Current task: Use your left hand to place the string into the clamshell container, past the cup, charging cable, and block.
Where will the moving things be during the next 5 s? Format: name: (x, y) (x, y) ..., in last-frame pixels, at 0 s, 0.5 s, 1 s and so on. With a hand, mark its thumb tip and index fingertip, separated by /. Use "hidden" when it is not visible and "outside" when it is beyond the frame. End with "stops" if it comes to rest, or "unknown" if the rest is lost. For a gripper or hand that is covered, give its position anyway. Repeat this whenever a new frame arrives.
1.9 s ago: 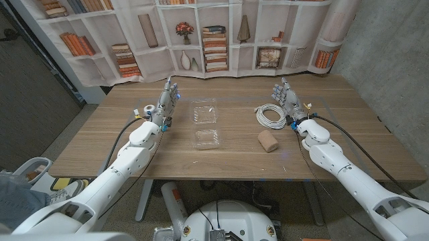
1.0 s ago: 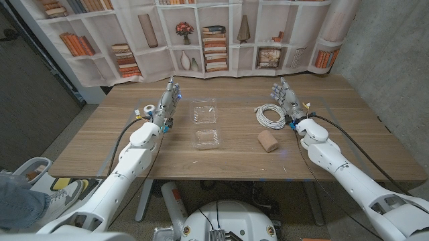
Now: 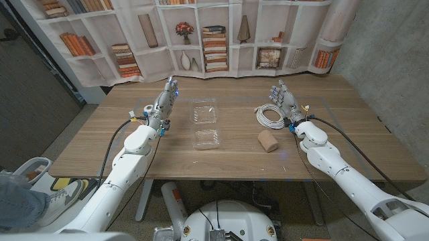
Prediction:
left robot hand: (172, 76)/(176, 81) (167, 77)/(172, 80) (162, 78)/(168, 80) (158, 78)/(165, 80) (154, 78)/(160, 80) (148, 79)/(155, 81) (142, 81)/(150, 82) (136, 83)/(144, 83) (130, 85)/(138, 86) (124, 88)/(132, 90) (119, 91)/(127, 93)

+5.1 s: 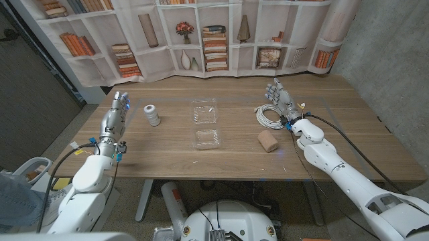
left robot hand: (118, 92)/(126, 94) (110, 94)/(117, 96) (110, 96)/(113, 97) (115, 98)/(110, 97) (122, 99)/(112, 96) (129, 99)/(117, 95) (134, 98)/(121, 94) (140, 98)/(127, 93) (146, 98)/(133, 93) (151, 99)/(138, 94) (156, 101)/(142, 96)

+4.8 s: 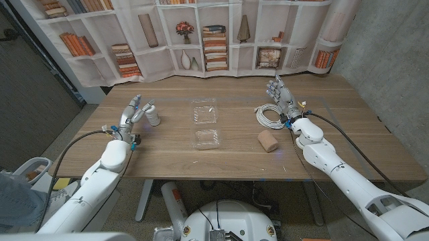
left robot hand: (154, 100)/(140, 95) (160, 103)/(145, 98) (161, 105)/(149, 99) (162, 108)/(152, 100) (161, 110)/(154, 102) (160, 113)/(154, 104) (159, 114)/(156, 105) (157, 113)/(156, 105) (155, 112)/(153, 104) (154, 109)/(152, 102) (155, 105)/(154, 97)

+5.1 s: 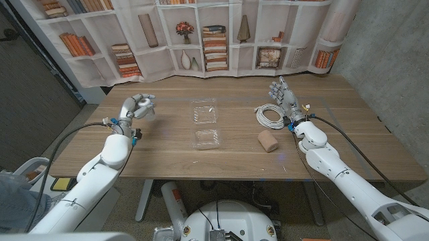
white spool of string: (147, 110) (148, 105) (150, 101) (154, 97) (159, 96) (164, 96) (168, 96) (172, 97) (178, 100) (183, 103) (186, 108)
left robot hand: (155, 104)/(154, 96) (156, 100)/(156, 92) (157, 96)/(158, 89) (161, 94)/(162, 86) (166, 92)/(168, 84) (169, 93)/(173, 85) (173, 93)/(178, 86) (177, 95)/(182, 87) (182, 98)/(189, 90) (186, 102)/(194, 94) (189, 107)/(198, 100)

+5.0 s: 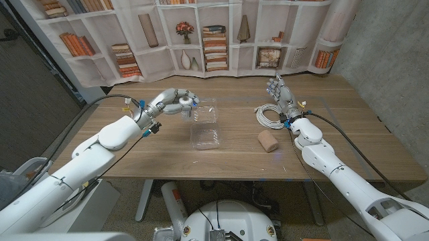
white spool of string: (186, 108) (190, 114) (193, 118) (197, 121) (200, 123) (201, 124) (201, 125) (202, 126) (206, 129) (206, 134) (204, 137)
left robot hand: (190, 107)/(198, 100) (193, 113)/(202, 106) (197, 117)/(205, 110) (200, 119)/(209, 112) (203, 122)/(212, 113) (205, 123)/(214, 113) (206, 124)/(214, 112) (207, 124)/(215, 112) stops

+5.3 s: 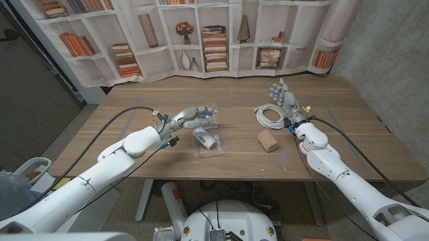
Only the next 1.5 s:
left robot hand: (208, 123)/(218, 111) (208, 117)/(217, 106) (208, 109)/(214, 102) (207, 102)/(211, 97)

